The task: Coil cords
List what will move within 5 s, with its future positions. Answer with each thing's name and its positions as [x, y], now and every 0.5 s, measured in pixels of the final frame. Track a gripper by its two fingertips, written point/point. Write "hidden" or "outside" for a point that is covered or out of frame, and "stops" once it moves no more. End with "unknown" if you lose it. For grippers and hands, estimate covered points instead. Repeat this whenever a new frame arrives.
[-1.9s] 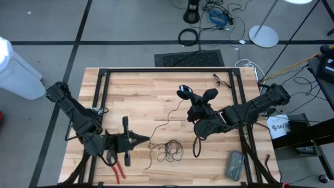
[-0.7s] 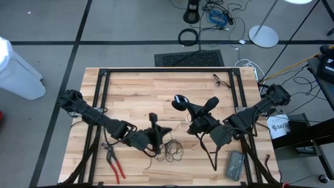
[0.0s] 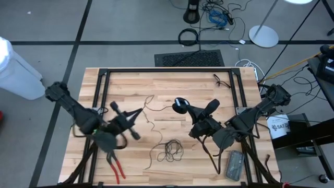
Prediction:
black round spool: [181, 106] [181, 101] [183, 97] [187, 95] [188, 95] [188, 95] [187, 96] [185, 99] [182, 102] stops
thin black cord: [164, 140] [165, 143] [167, 145] stops
robot's left gripper: [143, 108]/[143, 108] [143, 130]/[143, 130] [151, 140]/[151, 140] [162, 161]/[162, 161] [167, 153]/[166, 156] [158, 130]/[158, 133] [157, 123]/[159, 127] [163, 118]/[165, 122] [174, 125]/[176, 130] [175, 122]/[177, 127] [176, 116]/[178, 120]
robot's right gripper: [187, 105]/[187, 105] [187, 99]/[187, 99] [190, 96]/[190, 96] [194, 94]/[194, 94] [194, 95]/[194, 95] [194, 95]/[194, 95] [194, 95]/[194, 95] [190, 99]/[190, 99] [185, 103]/[185, 103] stops

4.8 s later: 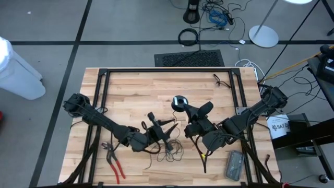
black round spool: [180, 104] [180, 103] [180, 102] [179, 102] [178, 106] [184, 102] [180, 105] [170, 116] [165, 125] stops
robot's left gripper: [175, 119]/[178, 123] [177, 117]/[179, 120] [184, 127]/[184, 127] [181, 122]/[182, 126] [170, 124]/[172, 128] [163, 124]/[165, 128] [163, 126]/[165, 130] [156, 130]/[158, 134] [160, 161]/[160, 167] [160, 170]/[159, 177] [158, 119]/[158, 125]
robot's right gripper: [184, 104]/[184, 104] [184, 104]/[184, 104] [184, 103]/[184, 103] [185, 102]/[185, 102] [183, 105]/[183, 105] [190, 102]/[190, 102] [183, 106]/[183, 106] [174, 115]/[174, 115] [170, 122]/[170, 122] stops

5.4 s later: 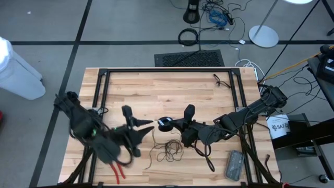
robot's left gripper: [153, 121]/[154, 126] [154, 117]/[155, 121] [156, 116]/[157, 120] [163, 121]/[164, 125] [164, 122]/[164, 123] [163, 121]/[163, 122] [159, 125]/[159, 125] stops
robot's right gripper: [170, 122]/[170, 122] [170, 122]/[170, 122] [170, 122]/[170, 122] [170, 122]/[170, 122] [170, 122]/[170, 122] [170, 122]/[170, 121] [178, 121]/[179, 118] [181, 133]/[182, 129] [176, 128]/[177, 125] [169, 134]/[170, 129] [167, 131]/[168, 127]

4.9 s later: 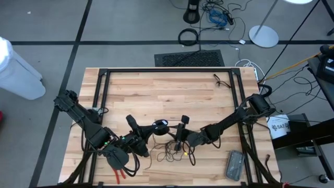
black round spool: [161, 127] [160, 129] [160, 130] [160, 130] [158, 130] [156, 131] [153, 136] [155, 120] [162, 116] [166, 120] [172, 131]
robot's left gripper: [157, 125]/[157, 126] [157, 127]/[157, 127] [157, 127]/[157, 127] [156, 128]/[156, 128] [155, 128]/[155, 128] [153, 129]/[153, 129] [151, 134]/[151, 134] [152, 120]/[152, 120] [158, 114]/[158, 114] [163, 118]/[163, 118] [167, 128]/[167, 128]
robot's right gripper: [166, 131]/[168, 127] [167, 132]/[168, 131] [168, 132]/[168, 131] [170, 131]/[170, 131] [177, 130]/[177, 130] [184, 130]/[184, 130] [185, 132]/[185, 132] [181, 141]/[181, 141] [175, 143]/[175, 143] [162, 146]/[162, 146] [160, 139]/[160, 139]

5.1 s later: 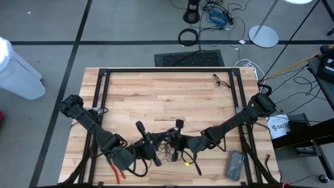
black round spool: [173, 134] [168, 141] [165, 143] [164, 142] [164, 141] [164, 134] [165, 126] [166, 126] [172, 131] [170, 137] [166, 139]
robot's left gripper: [168, 132]/[168, 133] [163, 139]/[163, 139] [159, 140]/[159, 140] [160, 142]/[160, 142] [160, 139]/[160, 139] [161, 132]/[161, 132] [160, 124]/[160, 124] [162, 123]/[162, 123] [167, 130]/[167, 130] [166, 135]/[166, 135] [160, 138]/[160, 138]
robot's right gripper: [160, 137]/[160, 137] [166, 132]/[166, 132] [177, 128]/[177, 128] [183, 124]/[183, 124] [186, 131]/[186, 131] [184, 137]/[184, 137] [178, 145]/[178, 145] [167, 144]/[167, 144] [162, 138]/[162, 138] [164, 136]/[164, 136] [164, 136]/[164, 136]

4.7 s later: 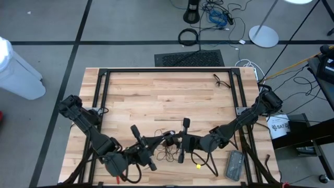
black round spool: [169, 139] [164, 139] [160, 138] [155, 134] [154, 138] [156, 142] [156, 142] [155, 144] [154, 148] [155, 152] [155, 155]
robot's left gripper: [164, 137]/[164, 137] [159, 138]/[159, 138] [157, 140]/[157, 140] [148, 133]/[148, 133] [149, 136]/[149, 136] [150, 139]/[150, 139] [150, 140]/[150, 140] [150, 140]/[150, 140] [148, 143]/[148, 143] [149, 150]/[149, 150] [151, 150]/[151, 150]
robot's right gripper: [164, 136]/[164, 136] [164, 136]/[164, 136] [170, 132]/[170, 132] [176, 133]/[177, 130] [173, 141]/[173, 138] [155, 152]/[155, 146] [151, 151]/[151, 145] [151, 150]/[151, 147] [155, 146]/[155, 146] [168, 137]/[168, 137] [175, 144]/[175, 144]

